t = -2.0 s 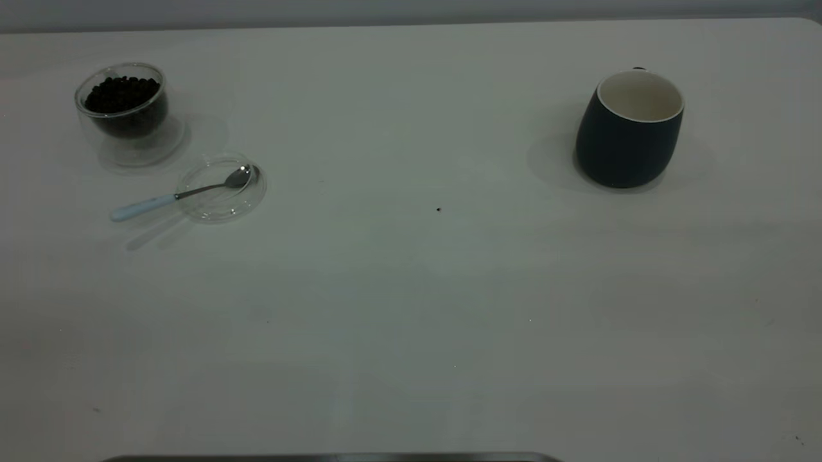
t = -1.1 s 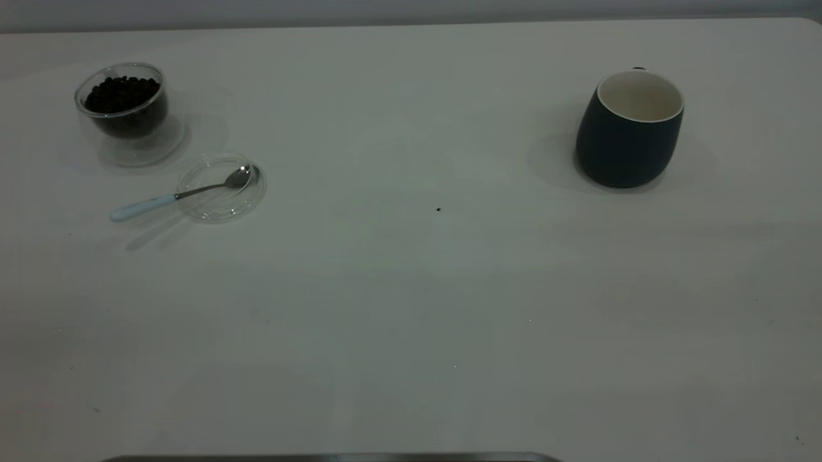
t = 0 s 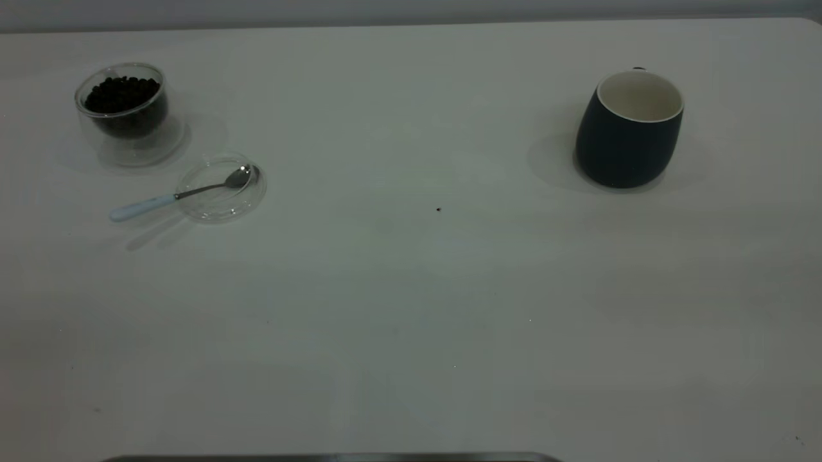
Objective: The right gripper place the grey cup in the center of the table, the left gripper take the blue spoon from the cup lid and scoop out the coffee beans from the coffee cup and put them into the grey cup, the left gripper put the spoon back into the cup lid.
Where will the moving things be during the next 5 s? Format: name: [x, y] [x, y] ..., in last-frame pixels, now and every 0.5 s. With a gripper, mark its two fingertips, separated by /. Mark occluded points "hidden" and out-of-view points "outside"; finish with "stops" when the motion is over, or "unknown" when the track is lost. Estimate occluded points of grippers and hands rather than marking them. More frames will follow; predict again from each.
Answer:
dark grey cup: [629, 128] [629, 128] [629, 128] [629, 128] [629, 128] [618, 128] [551, 137] [464, 147] [401, 151] stops
robot's right gripper: outside outside outside outside [764, 162]/[765, 127] [694, 157]/[690, 124] [607, 160]/[599, 125] [466, 178]/[471, 142] [422, 99]/[441, 67] outside outside

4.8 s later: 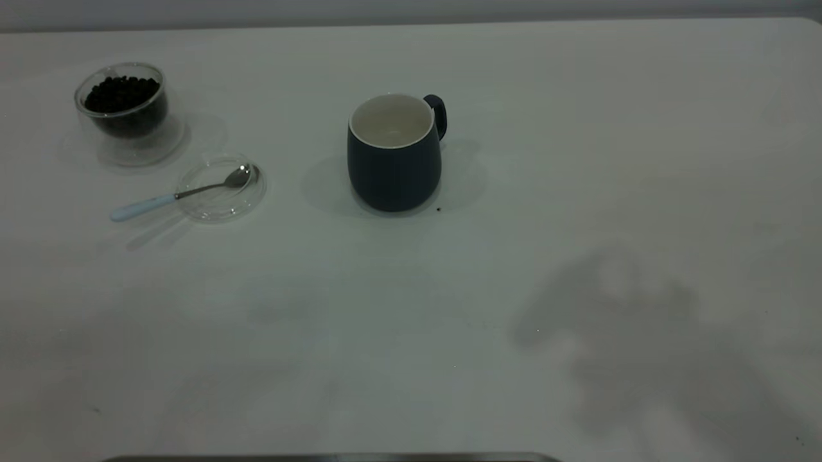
robot's left gripper: outside outside outside outside outside outside outside outside outside outside [14, 67]/[27, 0]

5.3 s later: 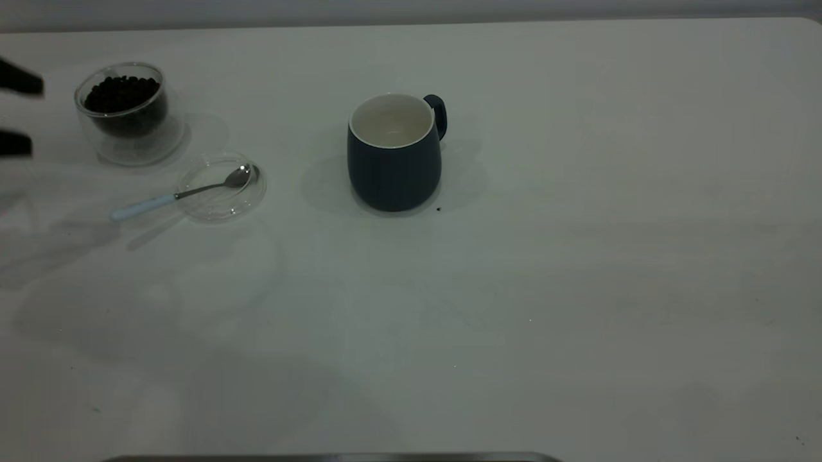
blue-handled spoon: [185, 194] [185, 194] [185, 194] [185, 194] [185, 194] [186, 194] [190, 194] [190, 186] [189, 173] [192, 168] [134, 108]
clear cup lid: [221, 187] [221, 187] [221, 187] [221, 187] [221, 187] [222, 187] [224, 185] [227, 184] [230, 182] [244, 176] [245, 175]
robot's left gripper: [32, 168]/[47, 109] [93, 241]/[104, 192] [133, 239]/[130, 192] [144, 257]/[139, 212] [146, 262]/[142, 224] [140, 241]/[137, 203] [155, 239]/[153, 200] [155, 231]/[154, 209] [146, 200]/[145, 186] [147, 200]/[146, 190] [79, 117]/[78, 106]

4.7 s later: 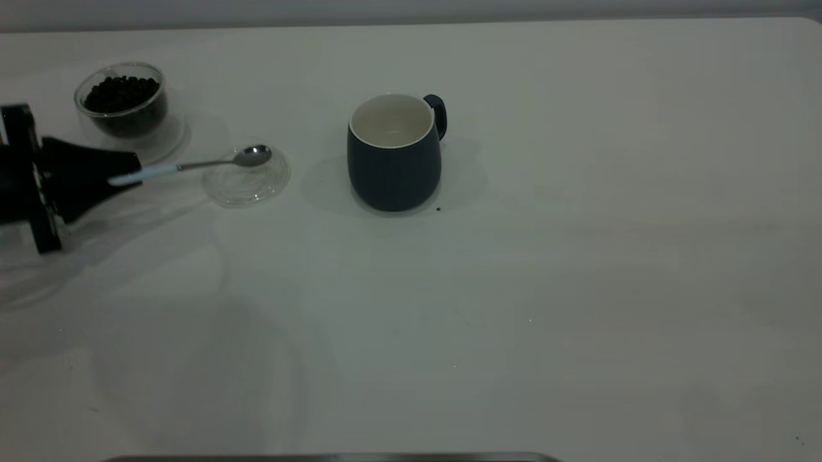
blue-handled spoon: [191, 167] [93, 65] [78, 65] [67, 71] [67, 76] [68, 74] [63, 71] [58, 68] [52, 62] [47, 55] [72, 60]
robot's left gripper: [140, 192]/[140, 182] [25, 64]/[26, 53] outside [1, 51]/[5, 42] [17, 70]/[21, 63] [26, 43]/[30, 34] [14, 55]/[19, 45] outside outside outside [15, 42]/[21, 34]

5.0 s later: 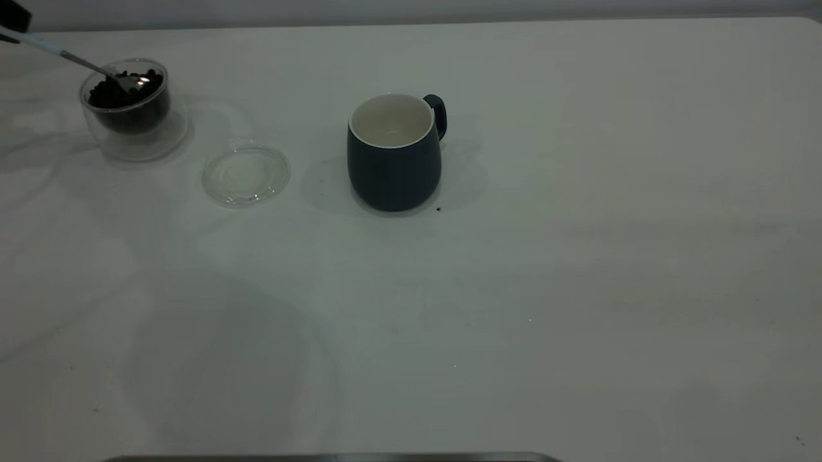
blue-handled spoon: [74, 60] [55, 27] [33, 0] hidden hidden [15, 21] [21, 47] [35, 77] [52, 82] [67, 80] [78, 86]
robot's left gripper: [21, 41]/[26, 33] outside outside outside outside outside outside outside outside [3, 76]/[5, 67] [22, 94]/[24, 85]

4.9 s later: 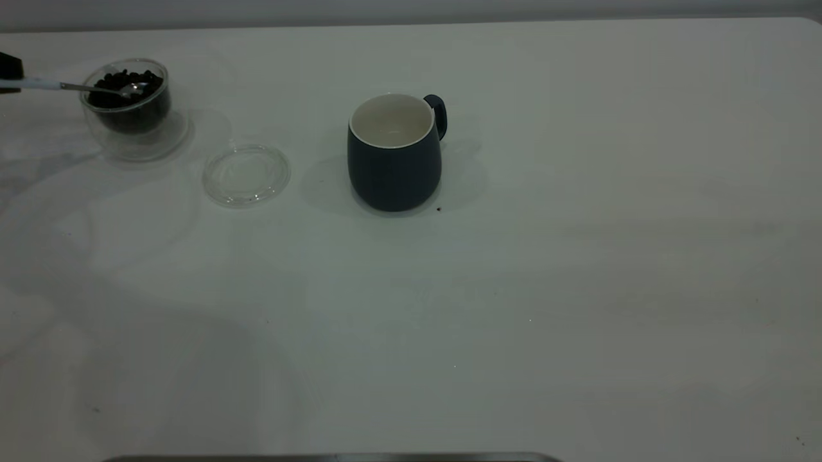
blue-handled spoon: [77, 87] [79, 81] [66, 77] [62, 68] [65, 63] [95, 55] [164, 47] [223, 50] [259, 59] [292, 70] [326, 82]
robot's left gripper: [19, 94]/[21, 84] [24, 87]/[26, 76] [2, 86]/[2, 74] outside outside [35, 68]/[35, 56] [122, 53]/[123, 41] [181, 57]/[182, 45] [225, 67]/[227, 55] [259, 73]/[261, 63] [286, 78]/[288, 72]

